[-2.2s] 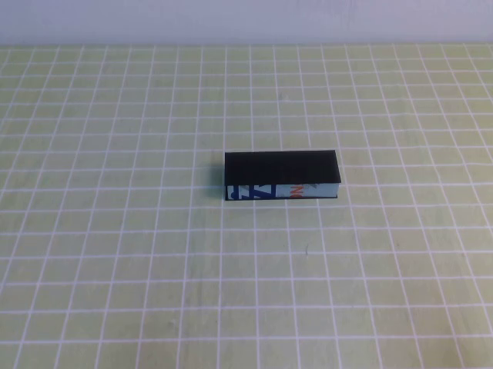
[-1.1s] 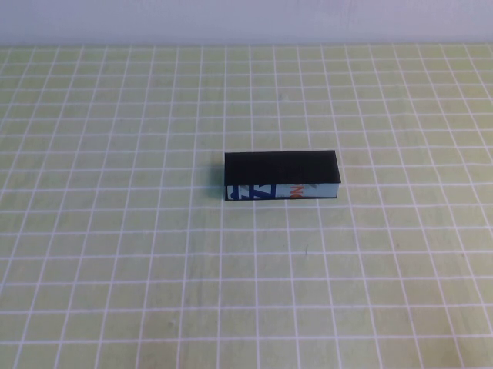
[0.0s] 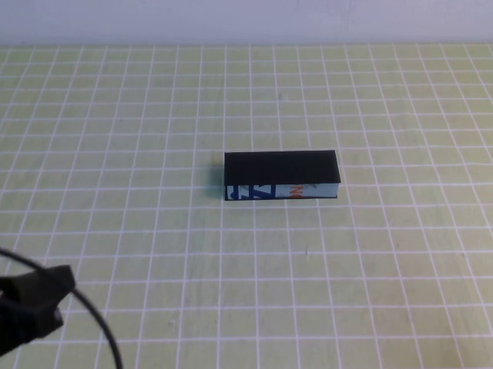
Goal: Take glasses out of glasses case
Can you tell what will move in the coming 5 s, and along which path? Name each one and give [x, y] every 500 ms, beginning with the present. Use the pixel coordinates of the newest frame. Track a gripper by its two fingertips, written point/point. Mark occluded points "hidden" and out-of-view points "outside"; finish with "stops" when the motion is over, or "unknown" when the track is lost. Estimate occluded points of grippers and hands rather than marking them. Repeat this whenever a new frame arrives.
robot's left gripper: [63, 282]/[63, 282] [172, 132]/[172, 132] [255, 122]/[255, 122] [268, 106]/[268, 106] [267, 134]/[267, 134] [264, 140]/[264, 140] [263, 150]/[263, 150] [263, 154]/[263, 153] [263, 158]/[263, 158] stops
robot's right gripper: outside outside outside outside outside [488, 269]/[488, 269] [386, 208]/[387, 208] [307, 190]/[308, 188] [298, 184]/[305, 162] [302, 197]/[305, 174] [301, 189]/[305, 167]

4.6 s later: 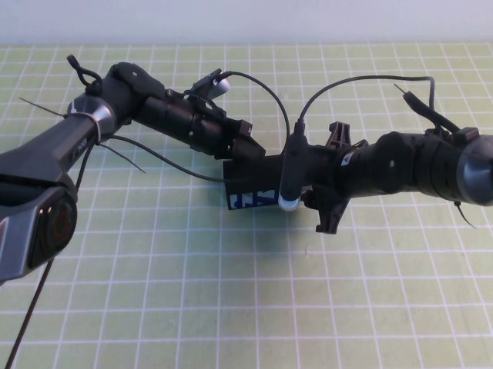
black glasses case with printed side: [281, 179] [281, 178] [281, 178] [279, 177] [277, 174] [277, 170] [277, 168] [277, 168] [276, 169] [274, 172] [273, 174]
robot's left gripper: [263, 158]/[263, 158] [263, 158]/[263, 158] [263, 159]/[263, 159] [263, 160]/[263, 160] [261, 158]/[261, 158] [213, 58]/[213, 58] [243, 152]/[243, 152] [247, 204]/[247, 204] [258, 198]/[258, 198] [256, 198]/[256, 198] [254, 186]/[254, 186]
robot's right gripper: [301, 195]/[305, 173] [300, 188]/[304, 168] [295, 187]/[298, 172] [293, 185]/[294, 174] [293, 169]/[293, 167] [292, 165]/[293, 163] [292, 165]/[292, 163] [292, 164]/[292, 163] [292, 167]/[292, 166] [285, 162]/[285, 161] [284, 165]/[284, 164]

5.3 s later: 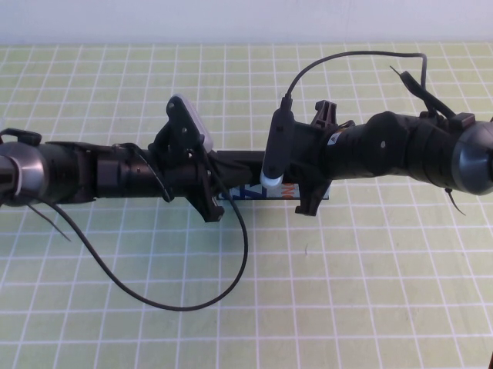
black glasses case with printed side: [273, 175] [272, 175] [272, 175] [272, 175] [273, 172] [276, 166] [279, 160] [281, 155] stops
robot's left gripper: [250, 175]/[250, 175] [242, 174]/[242, 174] [242, 185]/[242, 185] [249, 163]/[249, 163] [240, 165]/[240, 165] [241, 167]/[241, 167] [244, 169]/[244, 169] [245, 168]/[245, 168] [255, 169]/[255, 169] [259, 127]/[259, 127] [255, 139]/[255, 139]
robot's right gripper: [283, 165]/[283, 163] [283, 164]/[283, 163] [282, 165]/[282, 163] [282, 164]/[282, 163] [281, 165]/[282, 164] [278, 158]/[279, 155] [294, 126]/[300, 118] [302, 120]/[319, 105] [308, 120]/[327, 104] [307, 125]/[326, 109] [291, 136]/[308, 120]

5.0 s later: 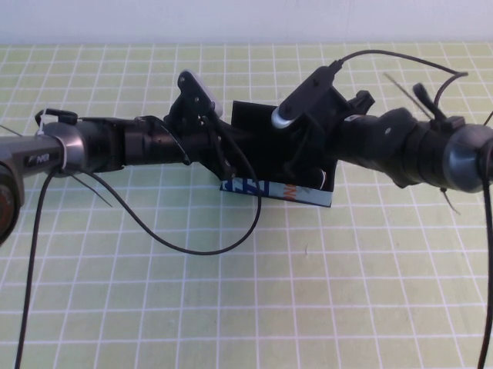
robot's left gripper: [255, 139]/[255, 139] [255, 139]/[255, 139] [257, 164]/[257, 164] [261, 171]/[261, 171] [264, 176]/[264, 176] [274, 157]/[274, 157] [250, 142]/[250, 142] [233, 137]/[233, 137] [234, 139]/[234, 139] stops
robot's right gripper: [291, 136]/[308, 120] [277, 155]/[280, 153] [277, 146]/[277, 146] [296, 141]/[296, 141] [301, 144]/[301, 144] [297, 133]/[297, 132] [281, 151]/[287, 134] [296, 181]/[298, 167] [283, 169]/[283, 149] [284, 179]/[283, 159] [287, 179]/[285, 159]

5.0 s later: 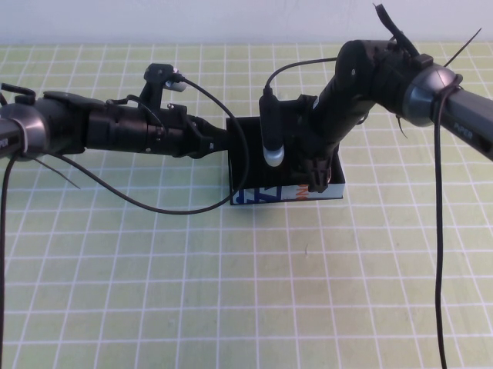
black-framed glasses: [288, 175] [288, 175] [288, 174] [295, 163] [342, 113] [395, 137] [397, 200] stops
robot's left gripper: [236, 140]/[236, 140] [236, 141]/[236, 141] [239, 142]/[239, 142] [242, 137]/[242, 137] [231, 104]/[231, 104] [210, 119]/[210, 119] [211, 133]/[211, 133] [200, 104]/[200, 104] [156, 40]/[156, 40] [33, 174]/[33, 174] outside
robot's right gripper: [287, 179]/[285, 159] [287, 180]/[285, 161] [284, 172]/[284, 167] [290, 160]/[290, 158] [322, 103]/[324, 102] [416, 145]/[418, 145] [388, 193]/[391, 193] [388, 187]/[408, 190] [473, 191]/[478, 192] outside outside

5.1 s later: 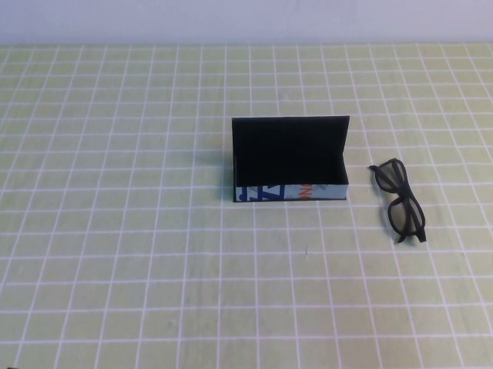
robot's left gripper: outside outside outside outside [1, 307]/[1, 307] [1, 307]/[1, 307] outside outside outside stops

